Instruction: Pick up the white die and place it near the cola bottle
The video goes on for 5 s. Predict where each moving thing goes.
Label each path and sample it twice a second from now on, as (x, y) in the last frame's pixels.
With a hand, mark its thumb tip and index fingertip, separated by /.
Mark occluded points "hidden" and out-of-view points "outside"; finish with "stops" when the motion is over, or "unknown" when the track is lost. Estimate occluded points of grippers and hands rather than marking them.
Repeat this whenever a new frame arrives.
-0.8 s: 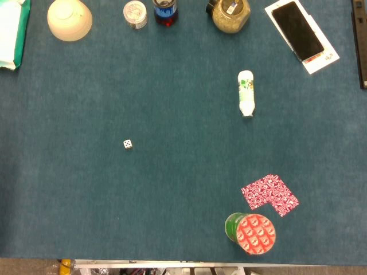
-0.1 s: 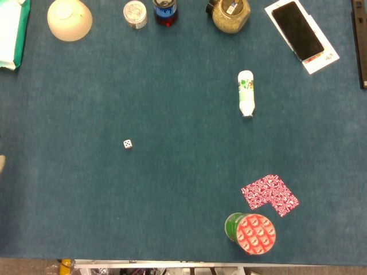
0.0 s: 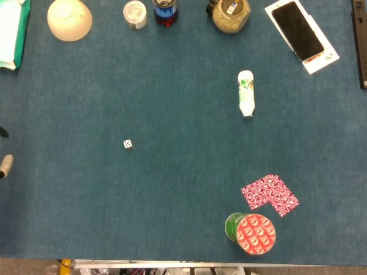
white and black robot hand: (10, 156)/(7, 136) (41, 149)/(40, 129) (73, 146)/(74, 127) (98, 150)/(101, 132) (119, 151)/(121, 135) (128, 152)/(123, 137) (132, 153)/(126, 139) (133, 152)/(127, 139) (129, 151)/(127, 139) stops

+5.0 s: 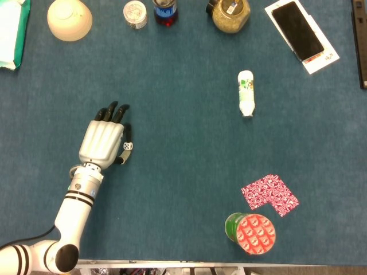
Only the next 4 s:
white die: (128, 146) (116, 132) (99, 129) (97, 118) (121, 87) (145, 47) (150, 42) stops
white and black robot hand: (128, 150)/(128, 142) (117, 136)/(116, 127) (101, 133)/(99, 124) (98, 122)/(96, 112) (77, 130)/(74, 114) (65, 135)/(62, 118) (57, 133)/(54, 117) (44, 139)/(43, 122) (34, 146)/(34, 128)

